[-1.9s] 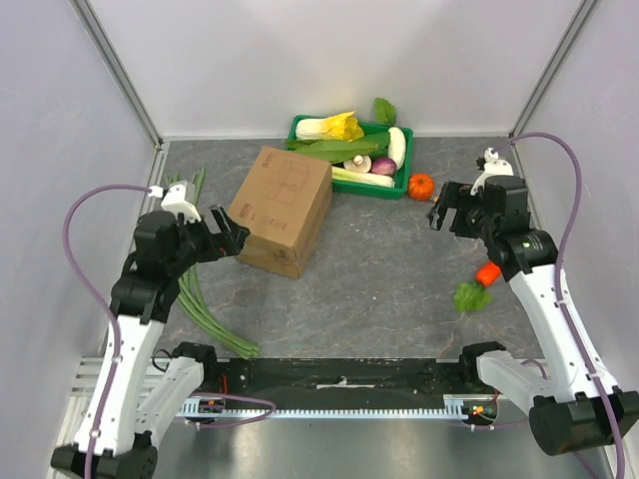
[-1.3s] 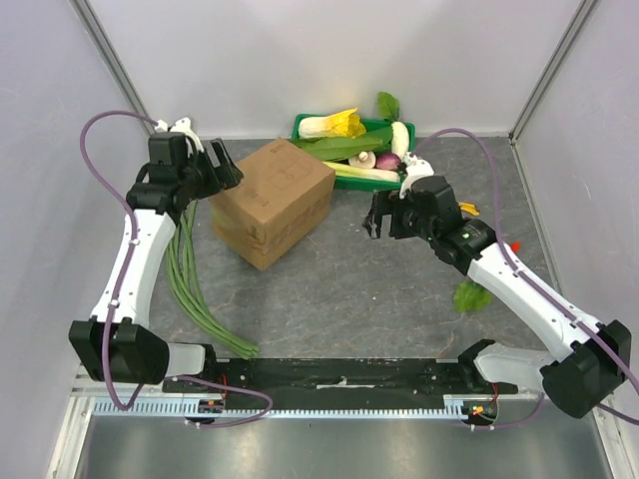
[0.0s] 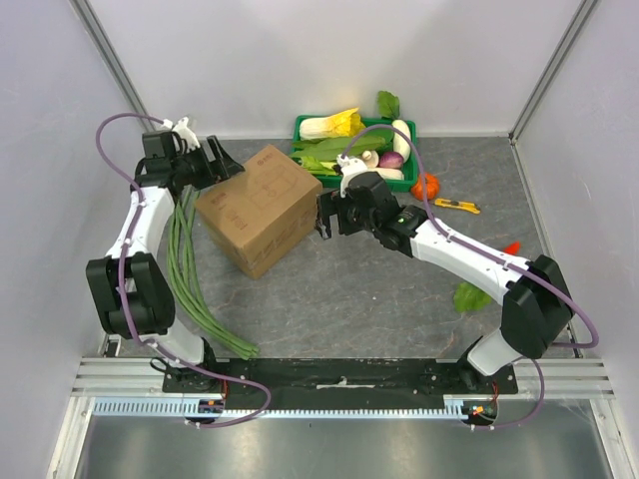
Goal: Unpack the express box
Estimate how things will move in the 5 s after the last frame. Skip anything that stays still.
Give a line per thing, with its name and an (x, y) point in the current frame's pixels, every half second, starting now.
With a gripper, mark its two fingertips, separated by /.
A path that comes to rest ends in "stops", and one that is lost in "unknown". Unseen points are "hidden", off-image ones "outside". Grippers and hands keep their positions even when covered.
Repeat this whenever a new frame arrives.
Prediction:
brown cardboard box: (259, 211) (267, 224) (274, 234) (281, 234) (293, 231) (311, 232) (332, 241) (332, 241) (330, 240) (320, 240) (310, 239)
robot's left gripper: (223, 177)/(243, 169) (234, 215)/(251, 205) (233, 228)/(247, 218) (241, 221)/(248, 216) (239, 209)/(250, 201) (227, 214)/(241, 202) (233, 221)/(246, 208) (276, 224)/(290, 216) (280, 229)/(294, 220) (257, 205)/(277, 195) (235, 179)/(263, 168)
robot's right gripper: (317, 225)/(346, 214) (318, 224)/(347, 213) (317, 215)/(346, 207) (315, 218)/(332, 215) (336, 221)/(351, 220) (367, 245)/(381, 244) (391, 235)/(417, 234) (375, 221)/(411, 219) (346, 227)/(369, 223) (330, 218)/(358, 214) (412, 165)/(439, 181)

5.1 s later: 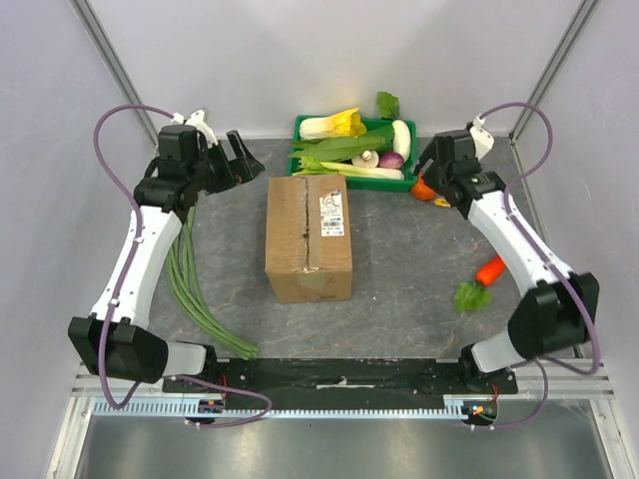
yellow utility knife: (457, 206) (457, 206) (457, 206) (455, 213) (447, 233) (440, 246) (440, 246) (439, 250) (438, 252) (434, 254) (425, 249)
robot's left gripper: (235, 178)/(263, 168) (234, 183)/(261, 172) (233, 183)/(261, 173) (237, 191)/(264, 181) (240, 194)/(266, 185) (240, 194)/(266, 186) (238, 199)/(265, 190) (237, 199)/(263, 191) (238, 201)/(264, 193) (241, 202)/(267, 194) (244, 201)/(269, 193)
robot's right gripper: (417, 168)/(443, 185) (444, 164)/(457, 175) (467, 191)/(470, 193) (457, 205)/(462, 207) (438, 234)/(445, 237) (430, 210)/(453, 211) (423, 237)/(444, 233) (423, 248)/(441, 239) (427, 244)/(441, 238) (423, 254)/(439, 252) (428, 253)/(428, 253)

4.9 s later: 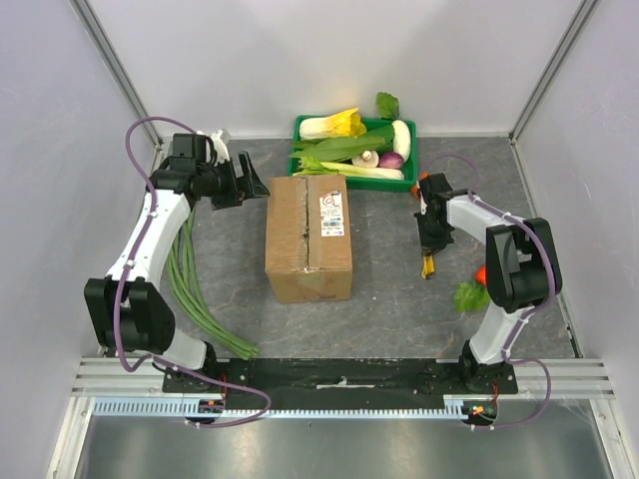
yellow utility knife: (428, 256) (410, 208) (344, 206) (310, 208) (308, 204) (307, 163) (305, 110) (301, 116) (298, 122) (299, 132) (300, 132)
robot's left gripper: (244, 202)/(268, 194) (249, 179)/(271, 174) (276, 170)/(290, 166) (294, 188)/(306, 183) (302, 186)/(302, 186) (297, 138)/(297, 138) (290, 92)/(290, 92) (292, 101)/(292, 101) (289, 112)/(297, 112) (281, 125)/(286, 125) (292, 133)/(292, 133)
robot's right gripper: (428, 254)/(428, 254) (413, 206)/(413, 206) (348, 183)/(348, 183) (303, 198)/(303, 198) (300, 202)/(309, 195) (310, 161)/(338, 151) (310, 121)/(323, 117) (306, 112)/(307, 111) (304, 118)/(304, 118) (307, 129)/(307, 129) (307, 132)/(309, 131)

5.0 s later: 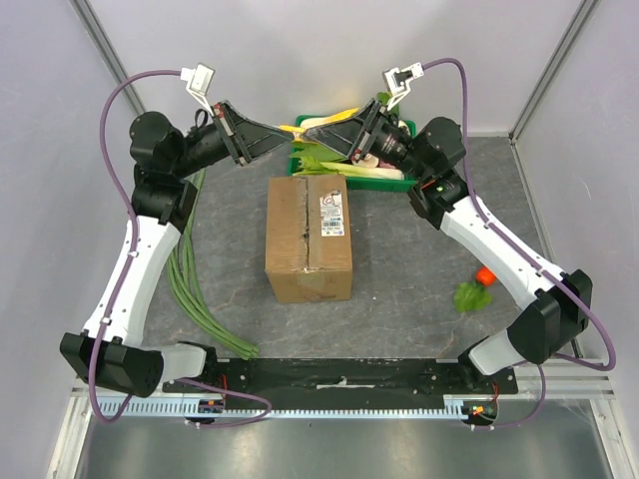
brown cardboard box: (309, 238) (309, 238) (309, 238) (309, 238) (309, 238) (312, 239) (323, 241) stops
yellow utility knife: (300, 133) (297, 130) (295, 127) (295, 127) (310, 133) (331, 155) hidden hidden hidden hidden hidden
robot's left gripper: (292, 134)/(292, 134) (286, 129)/(286, 129) (286, 128)/(286, 128) (287, 129)/(287, 129) (267, 139)/(276, 129) (265, 222)/(281, 204) (286, 247)/(297, 227) (277, 226)/(294, 211) (270, 223)/(290, 211) stops
robot's right gripper: (307, 132)/(309, 131) (306, 124)/(306, 123) (302, 123)/(304, 122) (301, 124)/(302, 124) (312, 126)/(313, 126) (332, 152)/(332, 152) (323, 173)/(324, 173) (314, 190)/(315, 190) (315, 182)/(316, 181) (321, 175)/(322, 175) (316, 174)/(316, 174)

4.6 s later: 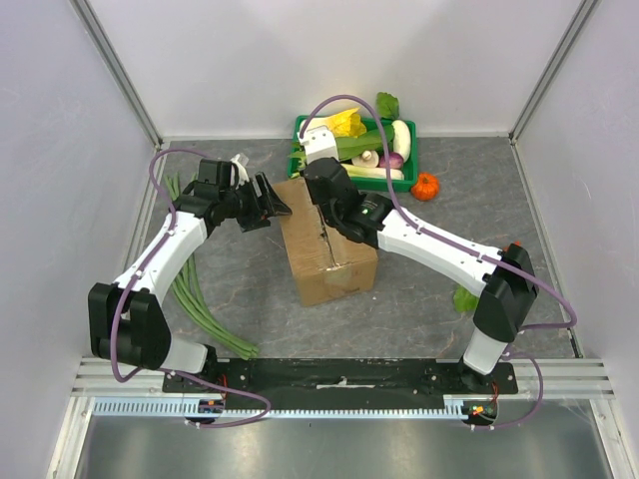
brown cardboard box: (326, 237) (326, 237) (326, 237) (325, 240) (325, 243) (331, 243) (338, 248) (332, 257) (331, 251) (336, 237) (337, 235)
robot's left gripper: (270, 222)/(289, 211) (271, 222)/(289, 211) (272, 222)/(289, 211) (280, 220)/(289, 210) (282, 219)/(290, 209) (286, 224)/(295, 213) (293, 225)/(300, 215) (293, 224)/(297, 215) (290, 240)/(304, 224) (297, 238)/(307, 228) (300, 237)/(307, 226)
robot's right gripper: (320, 174)/(321, 174) (315, 176)/(316, 176) (315, 177)/(316, 177) (317, 179)/(318, 179) (323, 183)/(324, 182) (319, 181)/(320, 181) (325, 189)/(326, 189) (336, 203)/(337, 203) (332, 196)/(333, 195) (321, 179)/(322, 179) (329, 188)/(330, 188)

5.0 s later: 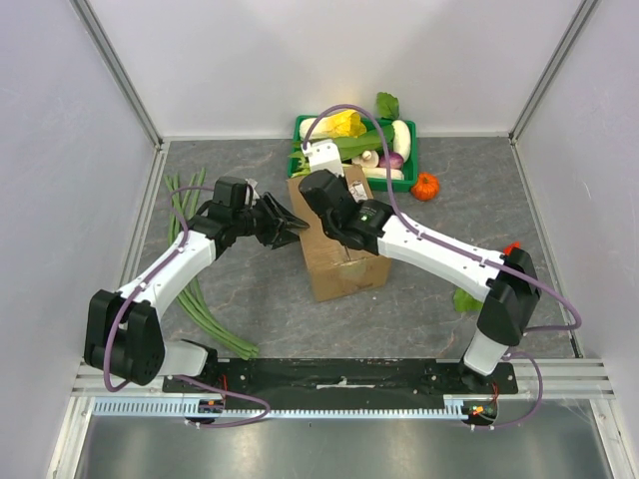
robot's right gripper: (330, 190)/(331, 190) (336, 201)/(336, 200) (342, 212)/(343, 212) (342, 222)/(343, 222) (349, 230)/(350, 230) (350, 222)/(351, 222) (345, 210)/(346, 209) (345, 220)/(346, 220) (351, 227)/(352, 227) (355, 236)/(356, 235) (358, 244)/(359, 244)

